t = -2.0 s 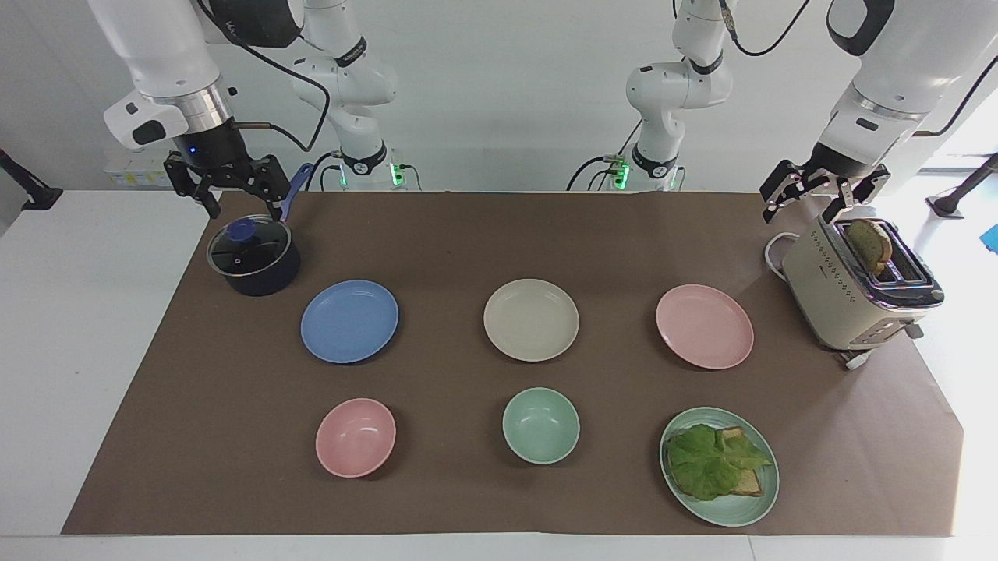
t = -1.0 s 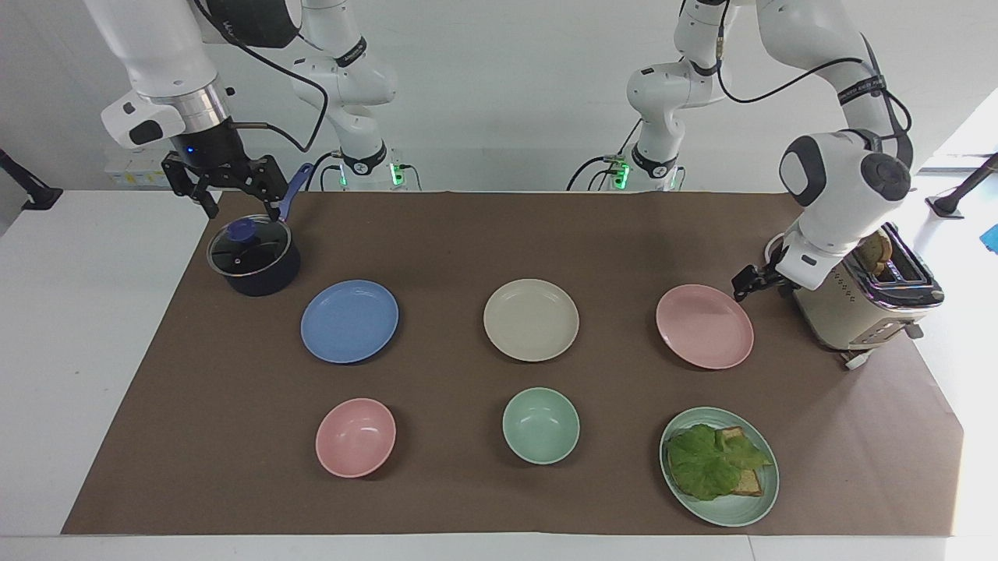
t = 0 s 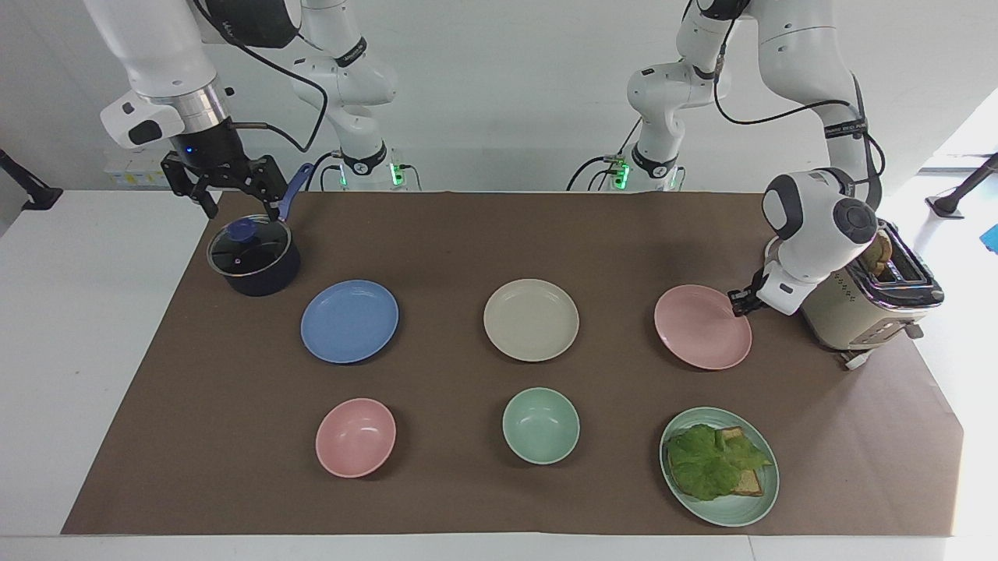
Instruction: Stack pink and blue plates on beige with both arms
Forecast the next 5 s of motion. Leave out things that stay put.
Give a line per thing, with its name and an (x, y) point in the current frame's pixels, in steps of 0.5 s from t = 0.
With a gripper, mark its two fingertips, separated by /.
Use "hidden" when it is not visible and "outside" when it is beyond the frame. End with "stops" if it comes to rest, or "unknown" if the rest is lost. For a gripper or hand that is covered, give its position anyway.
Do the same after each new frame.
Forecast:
pink plate: (702, 326) (690, 300) (602, 285) (534, 301) (531, 313) stops
robot's left gripper: (738, 314)/(743, 313) (740, 289)/(742, 289) (655, 270)/(657, 270) (578, 289)/(580, 289) (566, 298)/(586, 295) (634, 302)/(675, 296) (735, 273)/(782, 271) (769, 235)/(825, 236) (772, 223)/(828, 223) stops
robot's right gripper: (215, 214)/(272, 217) (214, 213)/(271, 217) (214, 213)/(271, 217) (213, 213)/(270, 217) (213, 213)/(270, 217) (213, 213)/(270, 217) (211, 220)/(268, 223) (229, 284)/(283, 287) (266, 338)/(312, 340) (289, 342)/(329, 343) (304, 344)/(318, 344)

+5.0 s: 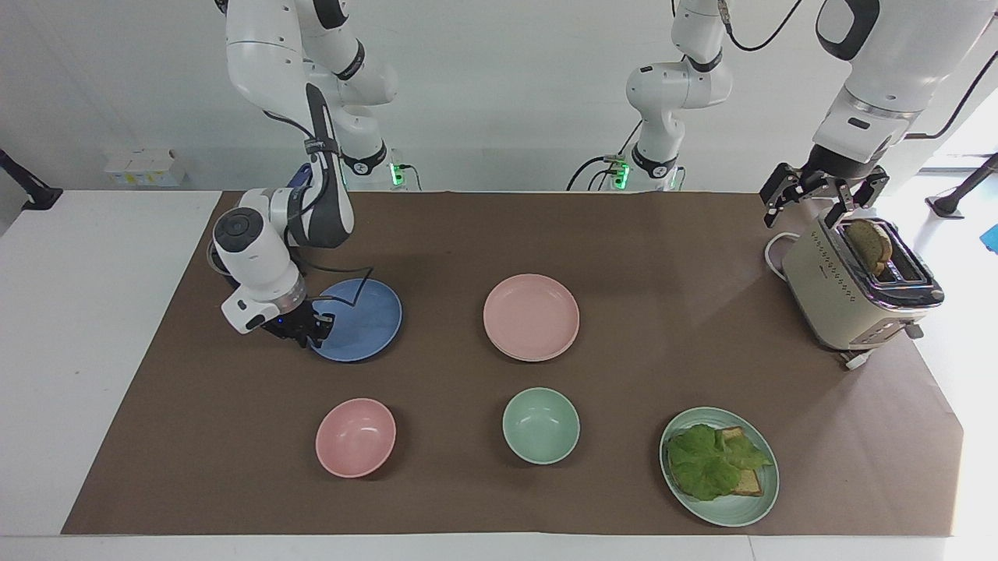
blue plate: (354, 319) (360, 342) (384, 325) (441, 301) (496, 297) (526, 309) (538, 315) stops
robot's right gripper: (304, 344)/(318, 344) (311, 343)/(313, 343) (334, 323)/(336, 323) (385, 304)/(387, 304) (448, 297)/(450, 297) (472, 312)/(474, 312) (489, 314)/(491, 313) (477, 315)/(500, 313) (440, 317)/(484, 314) (338, 291)/(386, 296) (246, 243)/(299, 249)

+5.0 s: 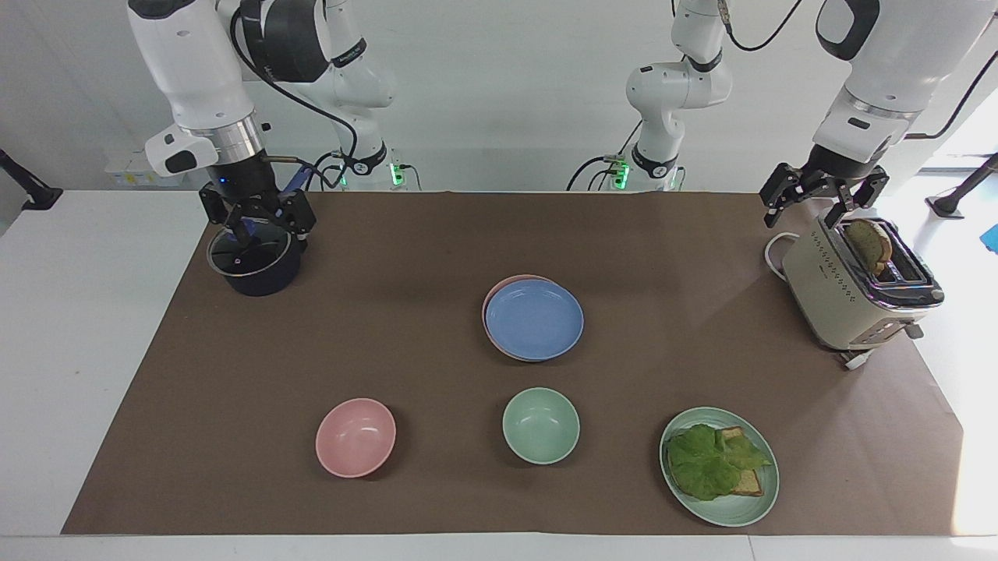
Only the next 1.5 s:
robot's right gripper: (247, 243)/(300, 249) (227, 225)/(284, 232) (235, 216)/(292, 221) (241, 215)/(298, 218)

